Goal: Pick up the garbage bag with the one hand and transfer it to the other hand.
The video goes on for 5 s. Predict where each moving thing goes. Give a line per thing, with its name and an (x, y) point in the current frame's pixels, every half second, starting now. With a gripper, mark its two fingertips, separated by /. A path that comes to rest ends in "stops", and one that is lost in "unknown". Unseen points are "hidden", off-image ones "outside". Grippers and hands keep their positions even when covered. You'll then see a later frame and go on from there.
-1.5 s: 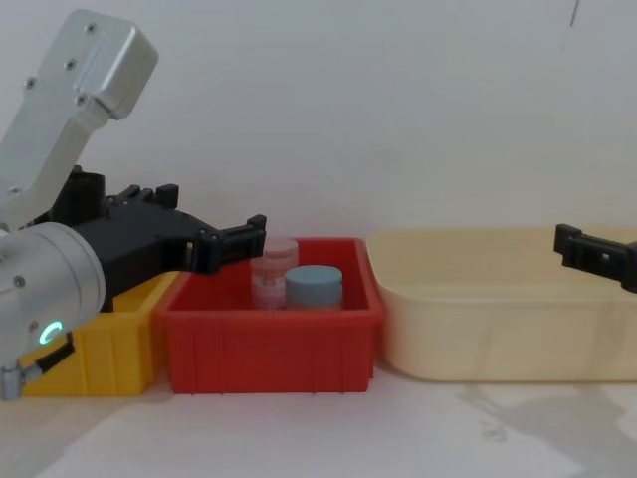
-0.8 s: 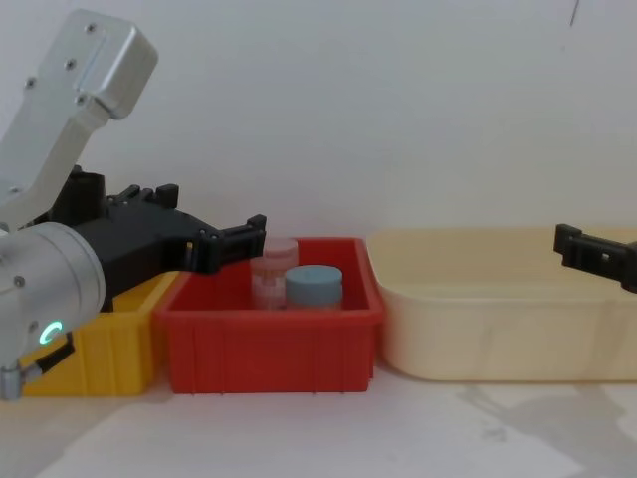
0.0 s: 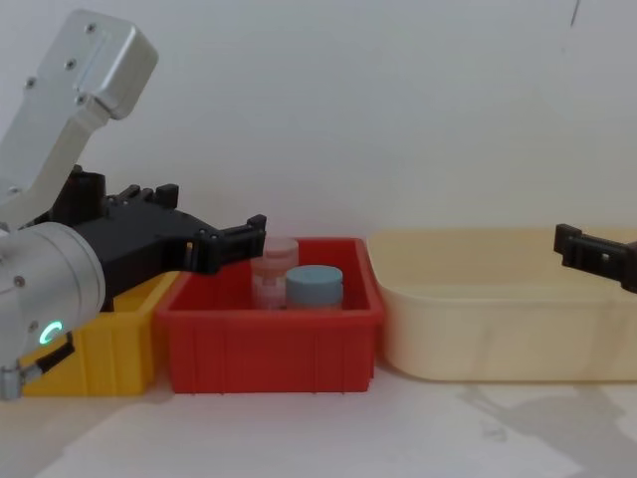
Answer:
black garbage bag roll: (80, 270) (80, 270) (80, 270) (80, 270) (80, 270) (80, 270) (80, 270) (80, 270) (80, 270) (80, 266) (90, 229)
left gripper: (258, 232)/(168, 197) (225, 237)/(134, 205) (192, 243)/(100, 213) (155, 249)/(63, 223) (111, 254)/(21, 236) (101, 247)/(15, 229) (91, 239)/(9, 221) (95, 233)/(22, 217) (114, 230)/(61, 219) (119, 222)/(82, 215) (126, 184)/(92, 180)

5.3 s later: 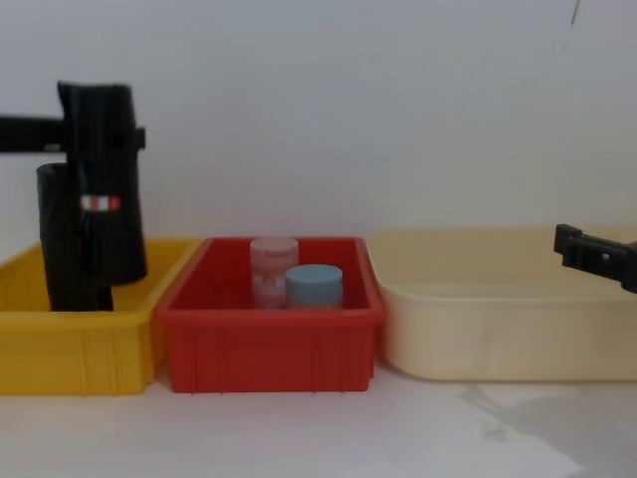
black garbage bag roll: (105, 184) (187, 115) (274, 111) (347, 109) (386, 112) (397, 118) (398, 120) (399, 121) (398, 122) (398, 121) (416, 111)
left gripper: (140, 138)/(105, 137) (218, 67)/(186, 72) (308, 65)/(278, 70) (385, 62)/(356, 68) (427, 62)/(398, 69) (439, 66)/(410, 73) (442, 68)/(412, 75) (444, 69)/(415, 76) (445, 70)/(415, 77) (450, 70)/(413, 77) (425, 67)/(395, 77)
right gripper: (562, 239)/(635, 214) (561, 240)/(635, 214) (509, 238)/(588, 211) (453, 230)/(531, 208) (405, 215)/(477, 202) (380, 202)/(445, 193) (358, 198)/(417, 191) (337, 194)/(389, 189) (341, 195)/(370, 190) (343, 194)/(365, 189) (358, 185)/(382, 180)

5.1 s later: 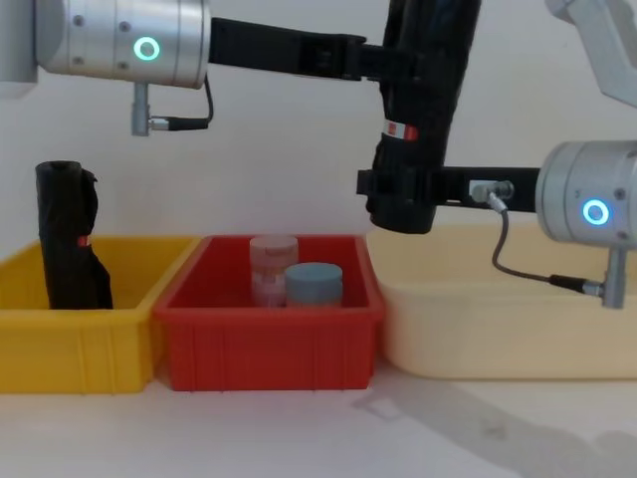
black garbage bag roll: (421, 109) (438, 143) (452, 201) (464, 253) (463, 297) stops
left gripper: (419, 67)/(390, 77) (349, 77)/(303, 83) (279, 93)/(223, 97) (225, 114)/(169, 117) (211, 118)/(155, 122) (208, 121)/(151, 124) stops
right gripper: (362, 182)/(386, 178) (390, 212)/(411, 206) (411, 226)/(434, 219) (426, 197)/(468, 200) (468, 129)/(506, 132) (454, 129)/(494, 121) (375, 201)/(420, 189) (286, 262)/(336, 244) (283, 266)/(331, 247) (280, 271)/(327, 249) (278, 269)/(324, 246)

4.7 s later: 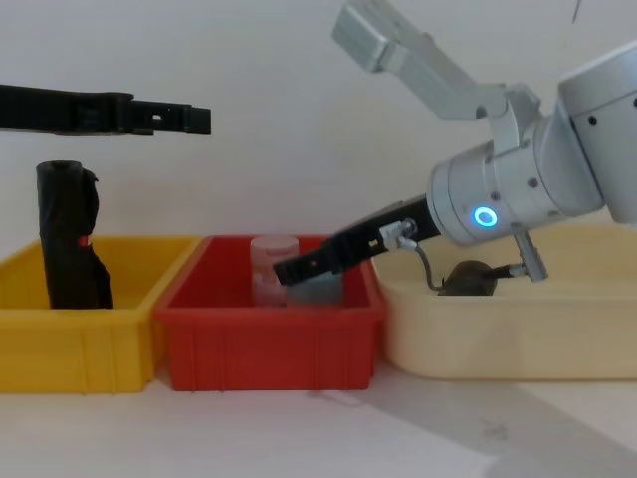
jar with blue lid: (315, 318) (315, 318) (315, 318) (315, 318) (315, 318) (315, 318) (315, 318) (315, 318) (321, 317) (335, 315) (345, 314)
red plastic bin: (270, 314) (270, 314) (270, 314) (270, 314) (270, 314) (270, 314) (270, 314) (270, 314) (274, 314) (285, 315) (290, 315)
right gripper: (279, 273)/(325, 250) (277, 267)/(323, 244) (275, 260)/(320, 238) (270, 261)/(314, 239) (256, 260)/(302, 235) (252, 261)/(297, 237) (264, 270)/(302, 248) (275, 281)/(306, 262) (289, 290)/(313, 273) (304, 292)/(327, 275) (314, 291)/(336, 274)

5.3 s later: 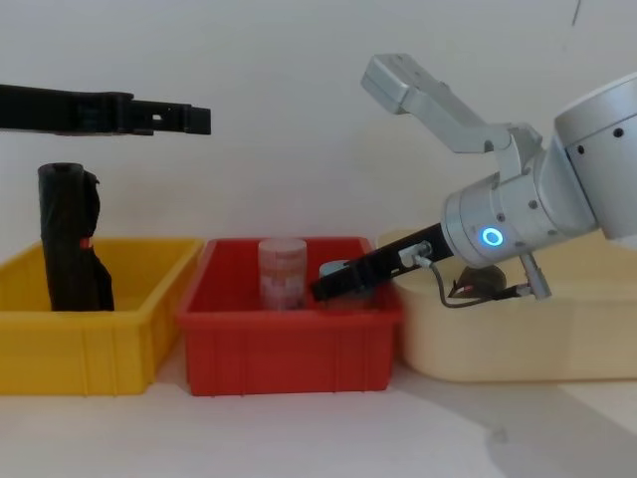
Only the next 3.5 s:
jar with blue lid: (346, 314) (344, 245) (352, 181) (434, 151) (535, 268) hidden hidden hidden
right gripper: (316, 291)/(337, 274) (314, 217)/(335, 204) (324, 148)/(345, 140) (408, 119)/(428, 113) (479, 139)/(527, 128) (483, 174)/(555, 158) (424, 215)/(499, 188) (356, 246)/(434, 210)

